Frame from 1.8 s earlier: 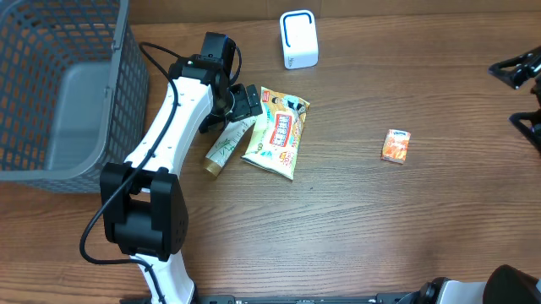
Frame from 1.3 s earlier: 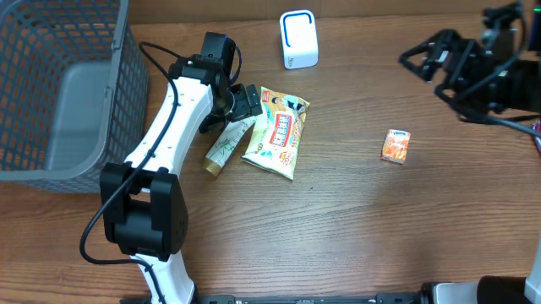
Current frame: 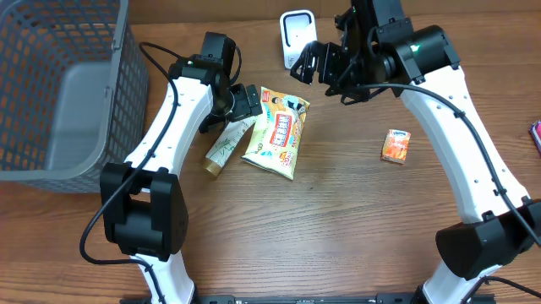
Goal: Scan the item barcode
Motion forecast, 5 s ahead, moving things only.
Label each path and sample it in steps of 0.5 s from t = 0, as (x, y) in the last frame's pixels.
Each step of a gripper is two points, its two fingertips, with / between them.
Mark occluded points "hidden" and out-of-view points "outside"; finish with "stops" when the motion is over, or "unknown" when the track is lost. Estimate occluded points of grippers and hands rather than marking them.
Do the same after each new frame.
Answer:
yellow snack bag: (276, 133) (276, 133) (276, 133) (288, 132) (310, 130) (321, 130) (332, 129) (310, 115) (336, 83) (329, 93) (314, 97)
robot's right gripper: (293, 74)/(331, 87) (288, 89)/(325, 105) (284, 108)/(315, 121) (288, 126)/(316, 135) (340, 127)/(372, 135) (326, 122)/(347, 146) (334, 133)/(336, 136) (322, 127)/(322, 127) (339, 93)/(339, 93) (331, 104)/(331, 104) (321, 106)/(321, 106)

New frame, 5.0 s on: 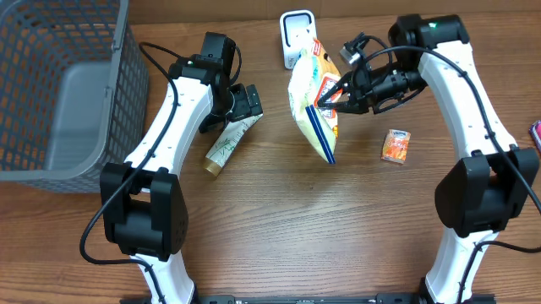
yellow snack bag: (314, 97) (319, 29) (291, 18) (294, 18) (344, 15) (466, 40) (530, 90) (535, 110) hidden (536, 110) (536, 110)
robot's right gripper: (321, 106)/(321, 106) (338, 15)/(338, 15) (299, 8)/(299, 8) (319, 17)/(319, 17) (327, 23)/(327, 23) (539, 40)/(539, 40) outside outside outside (352, 81)/(381, 100) (358, 97)/(401, 109)

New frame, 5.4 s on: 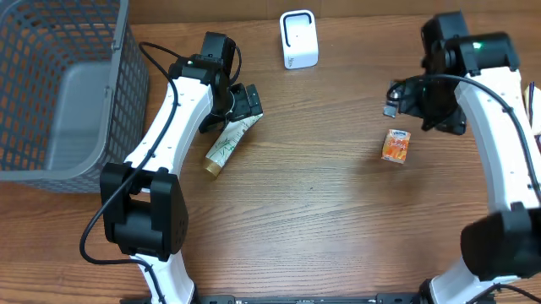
small orange packet: (396, 146) (396, 146) (396, 146) (396, 146) (396, 146) (379, 139) (368, 125) (343, 118) (324, 112) (323, 99) (362, 54)
robot's right gripper: (391, 116)/(437, 129) (395, 146)/(412, 156) (396, 149)/(411, 158) (396, 147)/(412, 159) (400, 152)/(401, 152) (384, 148)/(384, 148) (373, 133)/(373, 133) (334, 140)/(334, 140) (330, 120)/(330, 120) (329, 114)/(329, 114) (365, 74)/(365, 74)

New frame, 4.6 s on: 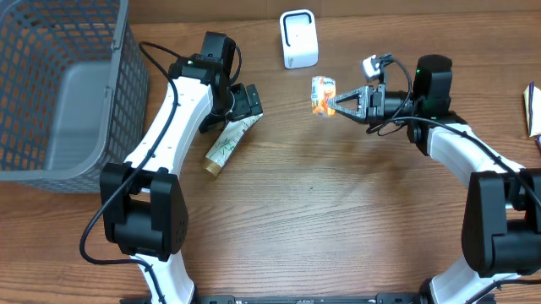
small orange packet: (323, 95) (372, 43) (330, 22) (296, 20) (303, 26) (321, 17) hidden hidden hidden hidden hidden
robot's right gripper: (329, 103)/(329, 103) (376, 52)/(376, 52) (335, 10)/(335, 10) (303, 27)/(303, 27) (318, 31)/(318, 31) (320, 31)/(320, 31) (436, 28)/(436, 28) outside outside outside outside

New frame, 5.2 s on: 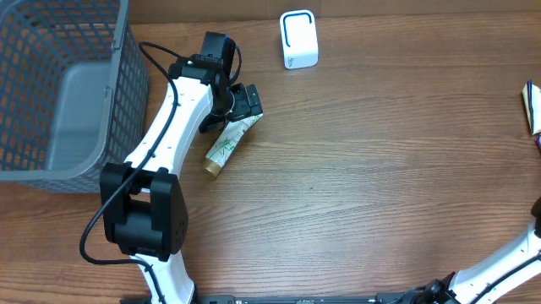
white tube with gold cap: (231, 142) (231, 142) (231, 142) (231, 142) (231, 142) (243, 139) (304, 142) (319, 131) (319, 131) (319, 131) (316, 119)
robot's left gripper: (217, 124)/(254, 111) (217, 124)/(254, 111) (218, 123)/(255, 110) (207, 125)/(246, 127) (220, 134)/(247, 145) (230, 138)/(231, 138) (299, 144)/(299, 144) (306, 131)/(329, 130) (213, 80)/(250, 65) (185, 90)/(223, 71) (185, 90)/(222, 71)
robot's right gripper: outside (458, 44)/(470, 74) (374, 55)/(397, 76) (374, 56)/(397, 76) (374, 56)/(397, 76) (374, 56)/(397, 76) (374, 56)/(397, 76) (373, 60)/(395, 83) (351, 80)/(377, 98) (311, 124)/(336, 127) (313, 133)/(322, 133)

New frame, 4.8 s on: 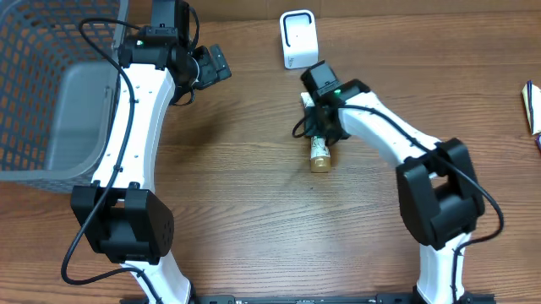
white tube with gold cap: (319, 131) (311, 101) (302, 67) (297, 39) (344, 49) (536, 86) hidden (539, 192) (539, 191) (539, 191) hidden
robot's right gripper: (312, 131)/(332, 132) (320, 131)/(321, 131) (311, 32)/(312, 33) (299, 38)/(300, 38) (338, 28)/(339, 28) outside outside outside outside (508, 97)/outside (456, 130)/(490, 170)

